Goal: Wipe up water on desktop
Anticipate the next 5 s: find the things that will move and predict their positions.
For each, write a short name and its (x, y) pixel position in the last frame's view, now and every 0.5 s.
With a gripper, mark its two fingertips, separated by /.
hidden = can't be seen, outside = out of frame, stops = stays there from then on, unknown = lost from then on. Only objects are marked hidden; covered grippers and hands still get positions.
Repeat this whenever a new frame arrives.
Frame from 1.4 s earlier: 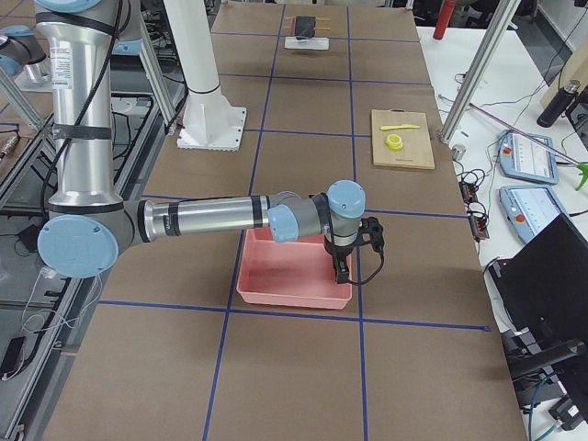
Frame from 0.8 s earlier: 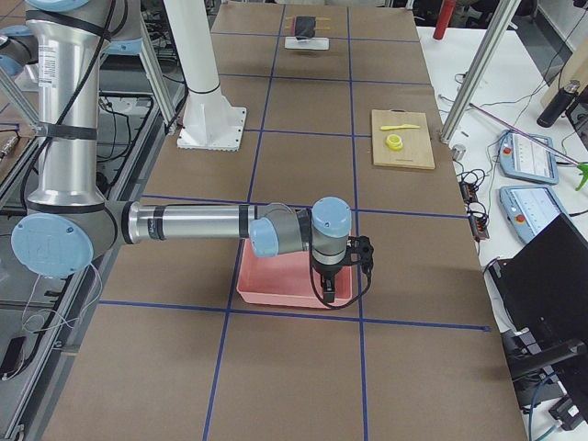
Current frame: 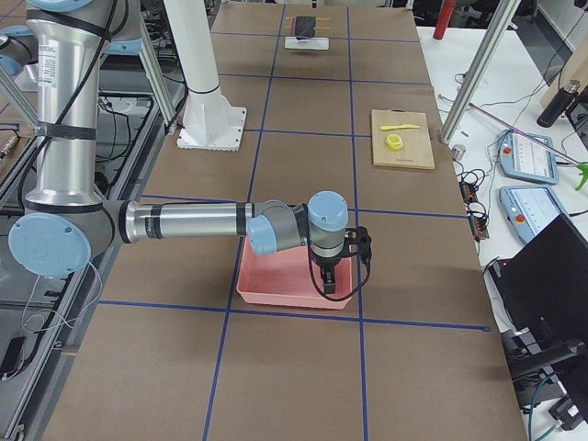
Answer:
dark grey cloth: (305, 27) (305, 27) (305, 27) (305, 27) (305, 27) (305, 27) (305, 27) (304, 26) (305, 25) (317, 25) (323, 50)
robot's left gripper: (312, 4)/(312, 11) (310, 10)/(309, 17) (308, 15)/(308, 21) (306, 18)/(306, 22) (306, 19)/(306, 23) (305, 22)/(306, 23) (306, 21)/(306, 23) (305, 21)/(305, 21) (305, 20)/(305, 20) (321, 16)/(321, 16) (329, 42)/(329, 42)
robot's right gripper: (324, 259)/(327, 289) (323, 255)/(328, 284) (322, 254)/(327, 283) (322, 255)/(327, 283) (322, 254)/(327, 283) (321, 254)/(327, 282) (321, 254)/(327, 282) (321, 253)/(327, 282) (329, 243)/(334, 271) (340, 193)/(344, 217) (334, 138)/(334, 159)

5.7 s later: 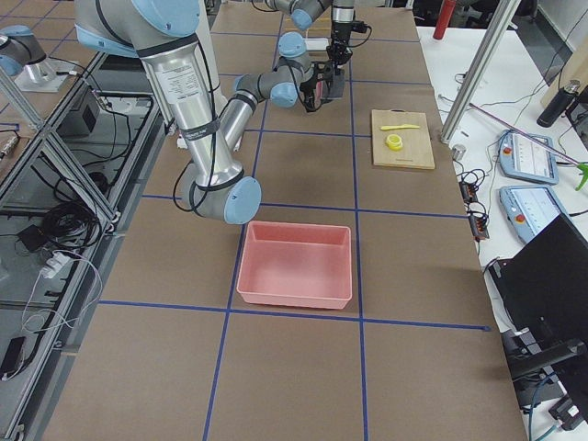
dark grey cloth: (332, 86) (329, 93) (323, 96) (315, 97) (312, 100) (311, 105) (308, 113) (295, 140) (291, 162) (287, 176) (284, 175)
robot's left gripper: (334, 77)/(335, 78) (334, 85)/(335, 85) (325, 87)/(326, 87) (317, 88)/(318, 88) (315, 88)/(317, 88) (318, 80)/(325, 81) (321, 61)/(337, 61) (317, 59)/(331, 59) (322, 52)/(332, 52) (328, 35)/(332, 37) (328, 18)/(328, 22)
robot's right gripper: (313, 91)/(313, 111) (306, 83)/(311, 102) (306, 85)/(315, 101) (305, 86)/(314, 101) (307, 93)/(308, 95) (306, 92)/(306, 93) (305, 110)/(305, 111) (294, 135)/(293, 136) (287, 156)/(287, 157) (284, 178)/(284, 179) (282, 164)/(282, 164)

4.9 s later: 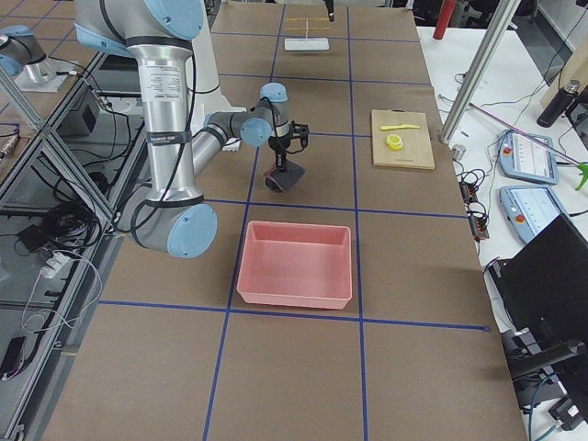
dark grey cloth: (284, 176) (285, 169) (287, 161) (287, 163) (287, 174) (289, 175) (291, 173) (294, 171) (295, 195) (295, 229) (295, 264)
robot's left gripper: (328, 21)/(329, 25) (326, 11)/(326, 17) (322, 7)/(320, 15) stops
robot's right gripper: (283, 170)/(283, 171) (280, 137)/(280, 138) (285, 134)/(285, 135) (288, 173)/(288, 174) (288, 178)/(288, 179) (285, 138)/(285, 139) (289, 134)/(289, 135) (293, 162)/(293, 163) (297, 186)/(297, 187) (301, 235)/(301, 236) (297, 263)/(297, 264)

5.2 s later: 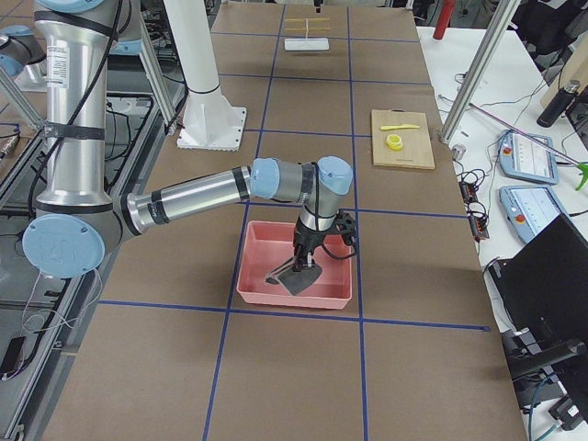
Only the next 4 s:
robot's right gripper: (295, 265)/(296, 269) (294, 251)/(298, 276) (301, 247)/(308, 274) (321, 264)/(325, 292) (328, 271)/(330, 300) (330, 274)/(331, 303) (328, 277)/(330, 307) stops

